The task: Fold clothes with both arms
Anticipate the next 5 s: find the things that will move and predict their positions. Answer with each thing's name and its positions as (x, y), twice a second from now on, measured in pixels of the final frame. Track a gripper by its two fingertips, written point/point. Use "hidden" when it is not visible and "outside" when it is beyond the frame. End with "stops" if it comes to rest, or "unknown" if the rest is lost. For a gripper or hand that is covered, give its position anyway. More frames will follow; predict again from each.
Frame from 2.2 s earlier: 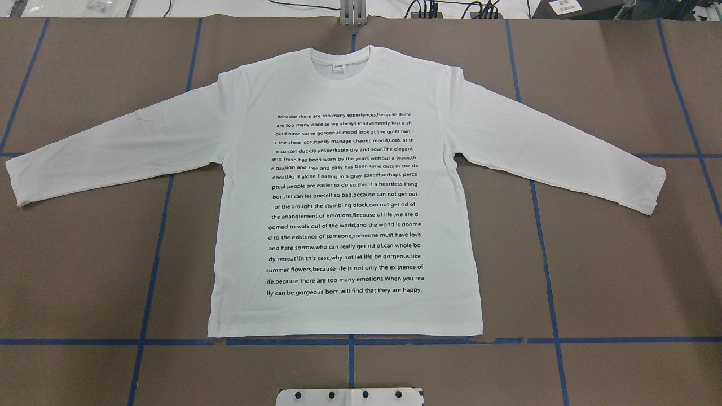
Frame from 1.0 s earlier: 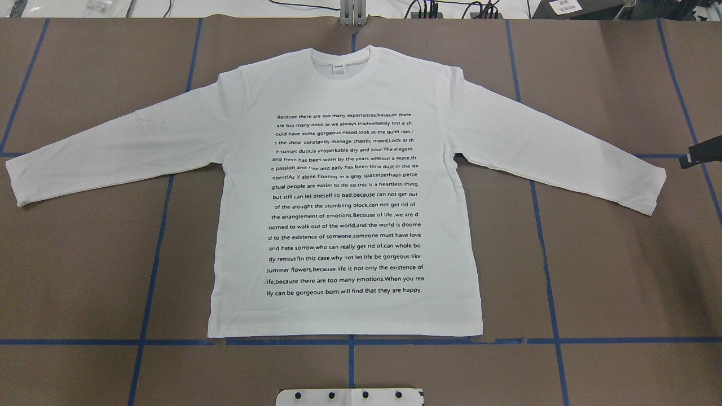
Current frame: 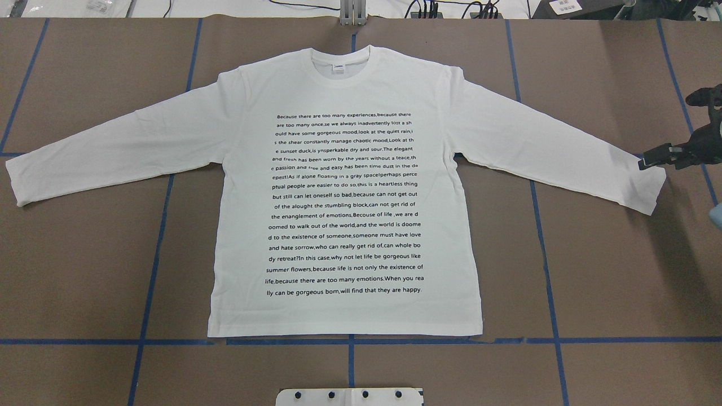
white long-sleeved printed shirt: (341, 184) (341, 184) (341, 184) (341, 184) (341, 184) (341, 182) (335, 181) (324, 183) (312, 186) stops
robot's right gripper: (640, 166)/(675, 166) (645, 175)/(679, 175) (648, 177)/(670, 177) (648, 175)/(661, 175) (647, 168)/(648, 168) (638, 138)/(639, 138) (593, 82)/(594, 82) (483, 51)/(485, 51) (363, 39)/(364, 39) (308, 73)/(309, 73) (287, 91)/(288, 91)

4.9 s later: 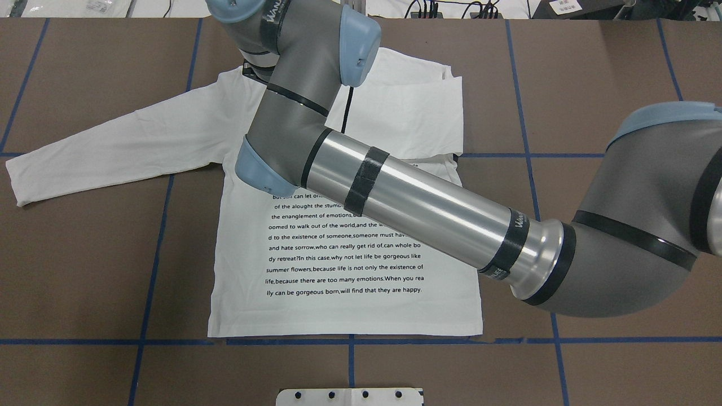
robot's left gripper: outside outside outside outside outside outside outside/(5, 196) outside/(35, 199) (10, 191)/(46, 197) (19, 200)/(49, 204) (19, 202)/(46, 206)
robot's right gripper: (291, 90)/(292, 90) (266, 88)/(285, 91) (253, 72)/(298, 79) (318, 62)/(364, 61) (416, 53)/(462, 44) (546, 75)/(588, 60) (630, 118)/(671, 101) (641, 124)/(682, 107) stops

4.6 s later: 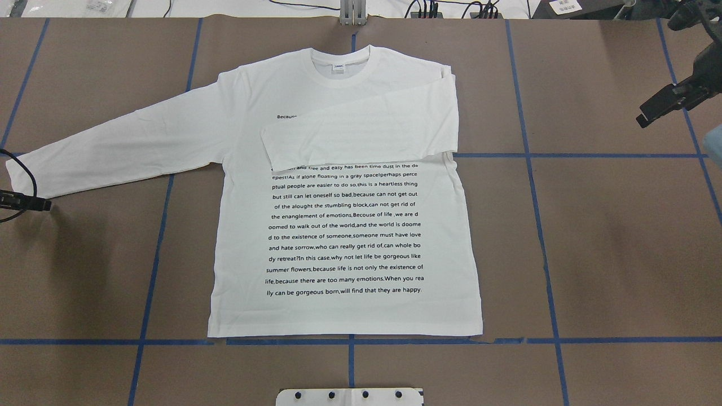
white long-sleeved printed shirt: (310, 188) (310, 188) (311, 188) (317, 189) (324, 190) (332, 191) (339, 194) (343, 196) stops
robot's left gripper: (18, 201)/(48, 206) (25, 203)/(43, 206) (38, 198)/(38, 198) (53, 169)/(54, 169) (108, 124)/(109, 124) (193, 86)/(193, 86) (278, 88)/(278, 88) (337, 96)/(338, 96) (376, 137)/(377, 136) (398, 166)/(399, 166) (389, 186)/(414, 183)

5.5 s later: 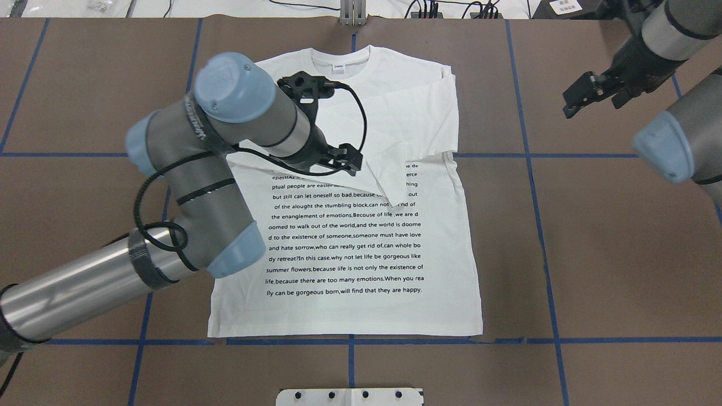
robot's left gripper: (312, 168)/(354, 170) (204, 118)/(244, 131) (162, 105)/(200, 121) stops
robot's right gripper: (567, 114)/(611, 105) (454, 134)/(499, 129) (371, 149)/(413, 147) (353, 159)/(390, 158) (357, 162)/(385, 161) (359, 158)/(383, 157) (363, 160)/(382, 159) (366, 163)/(378, 162) (370, 164)/(375, 163) (382, 162)/(382, 162) (409, 161)/(410, 161)

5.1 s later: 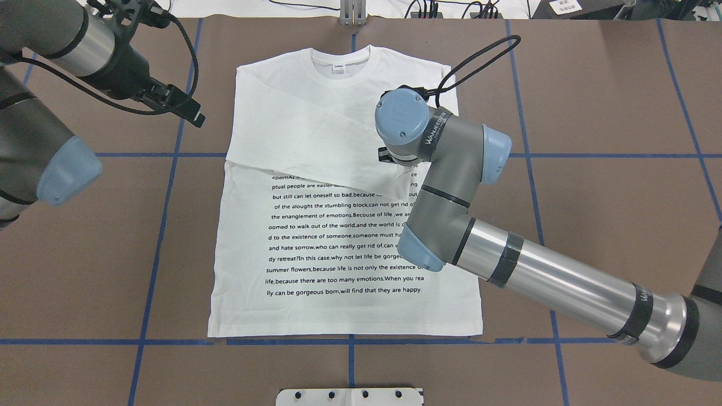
robot's left gripper: (164, 108)/(201, 122) (165, 107)/(203, 121) (165, 107)/(204, 121) (166, 109)/(205, 122) (197, 143)/(239, 151) (199, 215)/(242, 219) (184, 276)/(224, 274) (193, 305)/(230, 299) (204, 318)/(236, 313) (210, 326)/(236, 322) (221, 326)/(233, 324)
robot's right gripper: (411, 161)/(412, 161) (428, 164)/(428, 164) (443, 165)/(443, 164) (436, 166)/(454, 163) (425, 174)/(469, 169) (454, 230)/(500, 228) (463, 274)/(508, 273) (471, 281)/(514, 280) stops

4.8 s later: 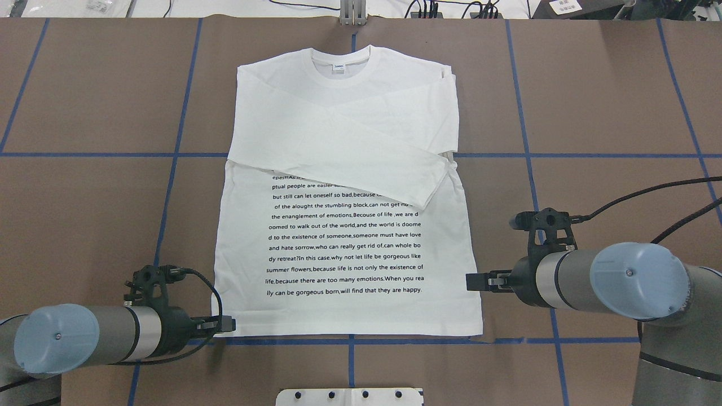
robot's left gripper: (213, 326)/(236, 323) (227, 325)/(229, 325) (229, 327)/(230, 326) stops
robot's right gripper: (470, 281)/(514, 280) (471, 282)/(514, 280) (471, 283)/(514, 282) (471, 284)/(514, 282) (472, 286)/(515, 284) (475, 297)/(518, 299) (455, 315)/(491, 324) (454, 316)/(484, 326) (457, 315)/(487, 327) (461, 317)/(486, 327) (464, 321)/(478, 326)

